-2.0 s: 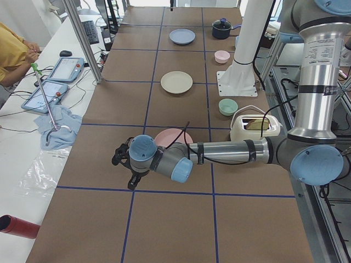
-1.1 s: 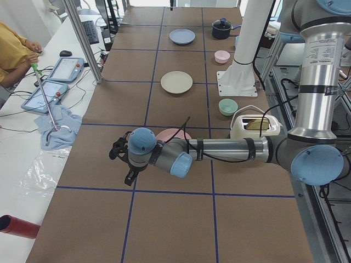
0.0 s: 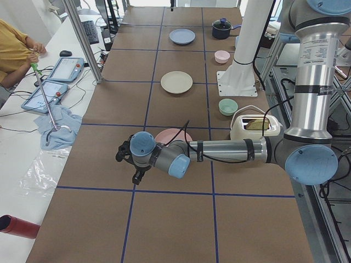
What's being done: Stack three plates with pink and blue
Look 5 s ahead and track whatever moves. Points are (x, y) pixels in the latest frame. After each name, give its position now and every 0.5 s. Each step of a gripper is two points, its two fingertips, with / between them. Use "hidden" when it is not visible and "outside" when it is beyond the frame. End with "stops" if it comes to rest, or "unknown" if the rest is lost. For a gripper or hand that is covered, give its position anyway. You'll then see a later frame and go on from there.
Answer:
pink plate: (173, 142) (173, 142) (173, 142) (175, 141) (177, 139) (179, 116) (180, 85) (179, 84) (178, 83) stops
robot's left gripper: (139, 179)/(148, 162) (153, 172)/(159, 156) (161, 170)/(167, 156) (165, 169)/(170, 158) (170, 162)/(171, 160) (170, 137)/(170, 136) (178, 103)/(178, 102) (180, 89)/(180, 88) (180, 88)/(180, 87) (177, 91)/(178, 83) (173, 88)/(174, 76)
robot's right gripper: (172, 11)/(172, 8) (173, 12)/(172, 8) (173, 12)/(172, 9) (173, 12)/(172, 9) (173, 12)/(173, 9) (173, 13)/(173, 10) (174, 18)/(173, 16) (176, 22)/(176, 19) (179, 22)/(179, 20) (181, 24)/(181, 22) (182, 27)/(182, 24)

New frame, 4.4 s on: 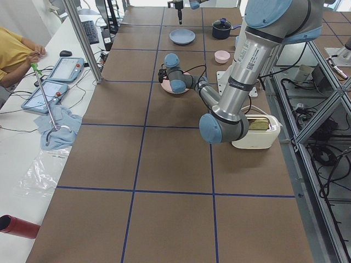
blue plate: (182, 37) (182, 37) (182, 37) (181, 37) (176, 37) (170, 38) (173, 53) (178, 70) (178, 75) (177, 77) (177, 80)
robot's left gripper: (178, 91)/(178, 84) (174, 88)/(174, 76) (172, 87)/(172, 75) (171, 87)/(172, 75) (169, 87)/(169, 75) (162, 95)/(164, 83) (154, 110)/(158, 97) (152, 114)/(156, 101) (152, 114)/(156, 101) (149, 119)/(155, 106) (138, 136)/(147, 123)
robot's right gripper: (181, 24)/(181, 21) (182, 27)/(182, 24) (183, 30)/(182, 26) (183, 32)/(182, 29) (182, 31)/(182, 30) (175, 30)/(175, 30) (175, 50)/(175, 50) (184, 63)/(184, 63) (183, 65)/(184, 65) (175, 58)/(179, 55) (168, 42)/(170, 39)

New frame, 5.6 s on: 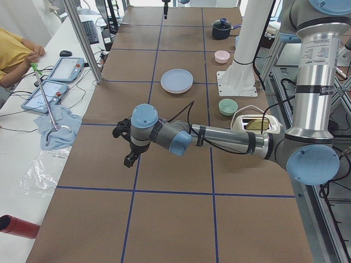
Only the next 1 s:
robot's right gripper: (166, 19)/(167, 15) (168, 9)/(168, 5) (171, 7)/(171, 3)

